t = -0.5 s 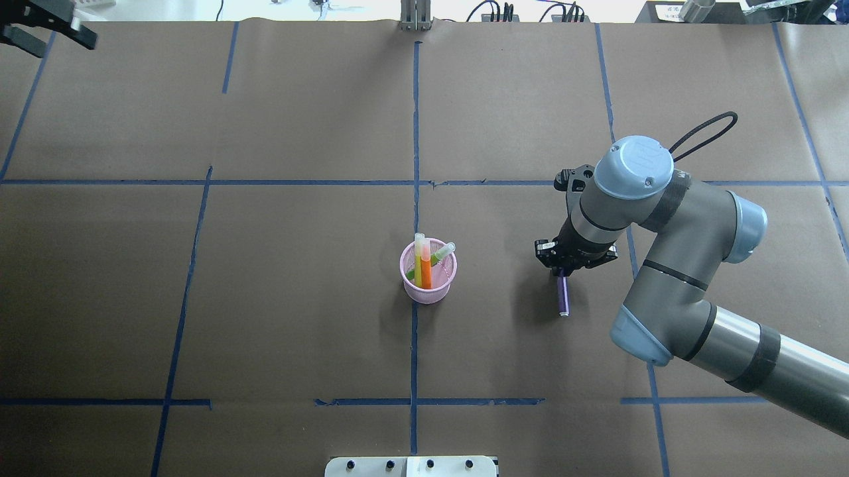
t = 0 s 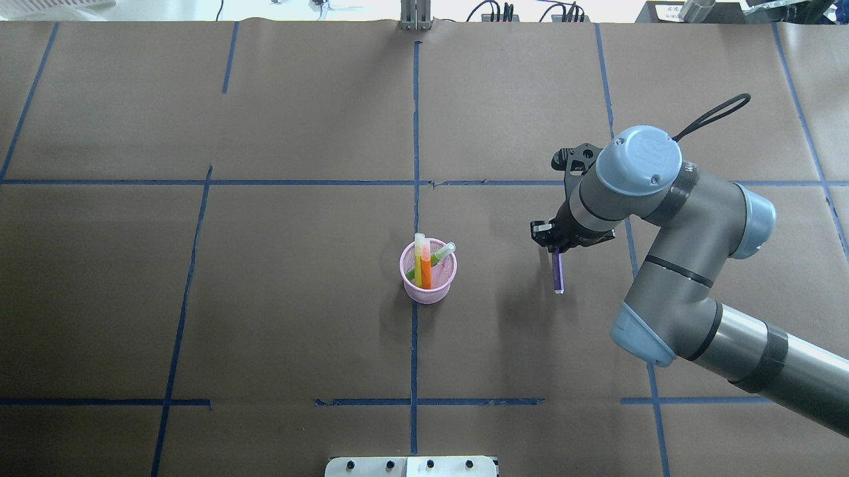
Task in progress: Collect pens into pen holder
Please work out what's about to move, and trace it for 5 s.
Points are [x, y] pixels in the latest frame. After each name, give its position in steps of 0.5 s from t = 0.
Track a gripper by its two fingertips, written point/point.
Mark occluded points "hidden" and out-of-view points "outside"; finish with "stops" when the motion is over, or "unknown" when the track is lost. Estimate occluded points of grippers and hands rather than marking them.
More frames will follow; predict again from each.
purple pen: [556, 260] [541, 227] [525, 195] [499, 174] hidden hidden [426, 246] hidden hidden [413, 272] [413, 272]
robot's right gripper: [551, 250]/[559, 249] [543, 212]/[552, 211] [538, 180]/[547, 179] [494, 163]/[504, 162] [446, 193]/[456, 192] [428, 226]/[439, 224] [422, 241]/[432, 239] [418, 243]/[429, 241] [396, 242]/[442, 237] [393, 201]/[452, 198] [488, 130]/[545, 127]

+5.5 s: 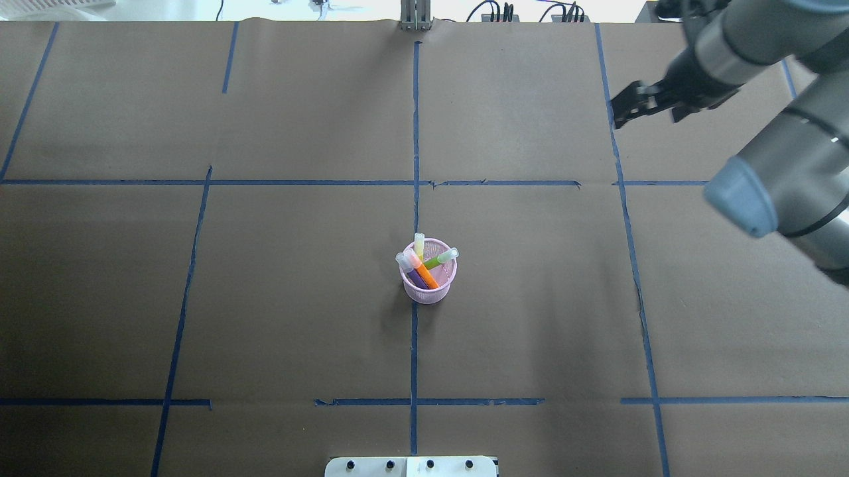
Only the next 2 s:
robot's right gripper: [614, 124]/[667, 117] [757, 126]/[805, 116] outside outside outside

